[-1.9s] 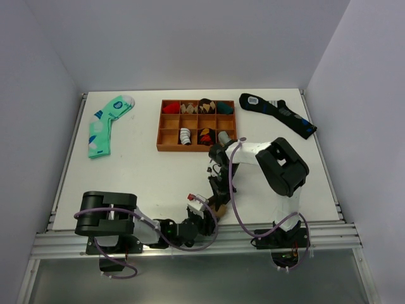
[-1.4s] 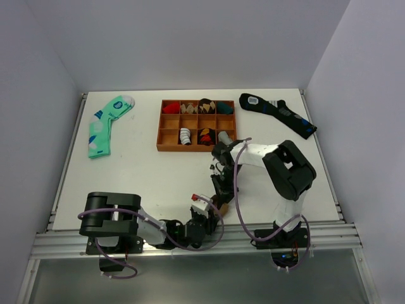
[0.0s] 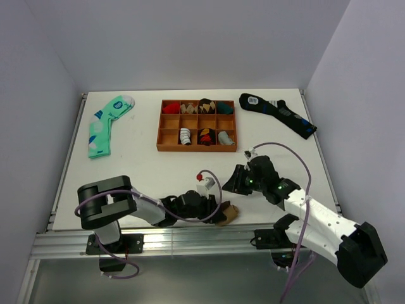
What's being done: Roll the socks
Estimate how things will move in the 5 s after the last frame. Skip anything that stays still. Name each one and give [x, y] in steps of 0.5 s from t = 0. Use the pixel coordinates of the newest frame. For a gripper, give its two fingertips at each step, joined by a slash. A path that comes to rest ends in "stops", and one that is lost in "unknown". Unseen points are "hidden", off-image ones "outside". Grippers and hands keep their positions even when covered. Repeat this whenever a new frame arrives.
brown argyle sock: [227, 213] [223, 208] [218, 204] [214, 203] [209, 205] [204, 208] [200, 209] [196, 210] [192, 211] [189, 211] [188, 211]
robot's left gripper: [221, 217]/[224, 218] [217, 211]/[220, 211] [211, 206]/[214, 206] [208, 207]/[211, 207] [205, 210]/[208, 209] [200, 212]/[202, 211] [196, 213]/[199, 212] [193, 213]/[195, 212] [190, 212]/[192, 211] stops
robot's right gripper: [223, 187]/[227, 188] [226, 189]/[230, 189] [222, 193]/[225, 193] [214, 196]/[218, 195] [209, 202]/[213, 200] [205, 206]/[210, 203] [201, 210]/[206, 207] [195, 214]/[201, 209] [189, 216]/[197, 210] [185, 216]/[194, 209] [186, 219]/[195, 210]

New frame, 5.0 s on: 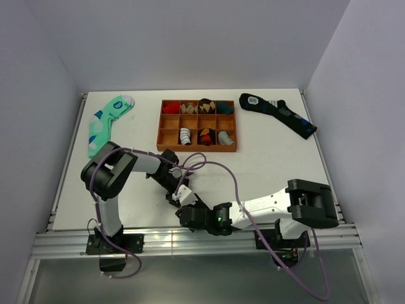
brown argyle sock: [188, 211] [188, 211] hidden hidden hidden hidden hidden hidden [173, 201] [169, 200] [167, 199]
robot's left gripper: [187, 211]/[190, 210] [187, 211]/[190, 210] [187, 211]/[190, 210] [188, 210]/[190, 209] [188, 210]/[190, 209] [187, 210]/[190, 209] [186, 207]/[189, 206] [185, 199]/[190, 196] [182, 182]/[189, 179] [164, 177]/[172, 173] [149, 169]/[156, 163]
robot's right gripper: [187, 219]/[195, 210] [191, 219]/[198, 209] [189, 215]/[196, 205] [190, 219]/[196, 208] [189, 219]/[195, 208] [190, 217]/[194, 208] [188, 214]/[192, 207] [185, 210]/[189, 205] [173, 208]/[177, 204] [169, 207]/[172, 203] [168, 206]/[172, 204]

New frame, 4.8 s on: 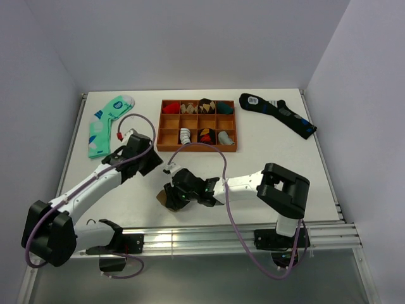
brown argyle sock: [167, 199] [168, 199] [168, 200] [168, 200] [168, 200] [169, 201] [172, 204] [172, 205] [173, 205] [174, 206] [177, 205]
robot's left gripper: [153, 167]/[161, 161] [145, 183]/[151, 177] [157, 193]/[164, 186] [154, 200]/[161, 192] [154, 202]/[164, 191] [157, 202]/[166, 191] [161, 200]/[169, 190] [165, 198]/[169, 193] stops
robot's right gripper: [168, 206]/[172, 203] [168, 206]/[172, 204] [167, 205]/[171, 204] [166, 206]/[169, 205] [166, 206]/[170, 205] [167, 206]/[170, 205] [169, 209]/[172, 209] [170, 209]/[173, 209] [170, 208]/[173, 209] [171, 208]/[175, 208] [178, 206]/[186, 206]

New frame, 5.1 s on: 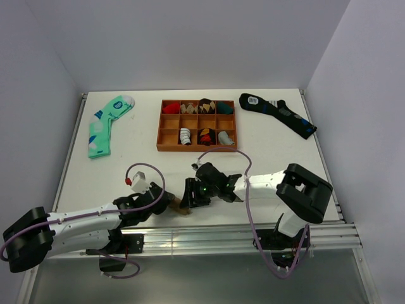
brown argyle sock: [178, 205] [178, 205] [176, 205] [172, 206] [169, 206] stops
robot's left gripper: [169, 198]/[172, 195] [169, 199]/[173, 195] [170, 197]/[173, 194] [162, 198]/[170, 192] [154, 201]/[164, 193] [155, 204]/[164, 195] [161, 206]/[170, 198] [159, 203]/[169, 194] [158, 204]/[168, 195] [161, 206]/[171, 197] [162, 208]/[171, 199]
robot's right gripper: [181, 206]/[190, 205] [180, 208]/[189, 205] [179, 209]/[180, 208] [172, 209]/[174, 209] stops

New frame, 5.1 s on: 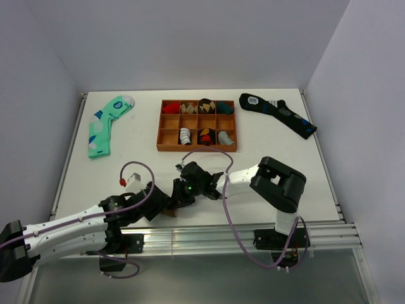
brown argyle sock: [168, 206] [168, 205] [170, 204] [171, 202] [170, 202] [170, 202] [170, 202] [170, 202] [170, 203] [172, 203] [175, 202]
robot's left gripper: [161, 208]/[171, 199] [160, 208]/[169, 199] [162, 207]/[171, 197] [164, 206]/[172, 196] [161, 206]/[169, 195] [161, 203]/[170, 192] [156, 205]/[167, 195] [159, 205]/[171, 195] [161, 204]/[172, 194] [164, 203]/[173, 194] [168, 200]/[175, 193]

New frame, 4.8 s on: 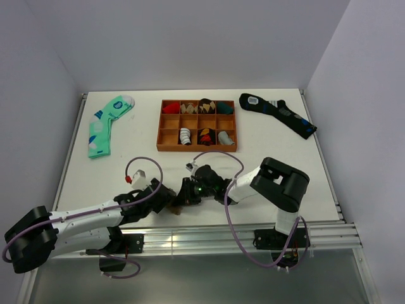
brown argyle sock: [174, 202] [176, 202] [177, 202] [176, 204] [175, 205] [176, 205] [175, 206] [174, 207] [172, 197] [170, 170] [168, 139]
robot's left gripper: [167, 201]/[174, 194] [170, 200]/[176, 193] [171, 201]/[177, 194] [171, 203]/[179, 194] [171, 203]/[178, 197] [172, 203]/[177, 198] [173, 203]/[178, 198] [171, 205]/[175, 200] [168, 196]/[173, 193] [171, 163]/[176, 161] [170, 117]/[174, 113]
robot's right gripper: [174, 205]/[175, 205] [175, 204]/[176, 205] [175, 206]/[176, 206] [175, 207]/[176, 208] [173, 207]/[175, 207] [174, 208]/[175, 208] [175, 207]/[178, 207] [179, 199]/[185, 199] [193, 192]/[201, 192] [204, 187]/[212, 187] [216, 176]/[225, 176]

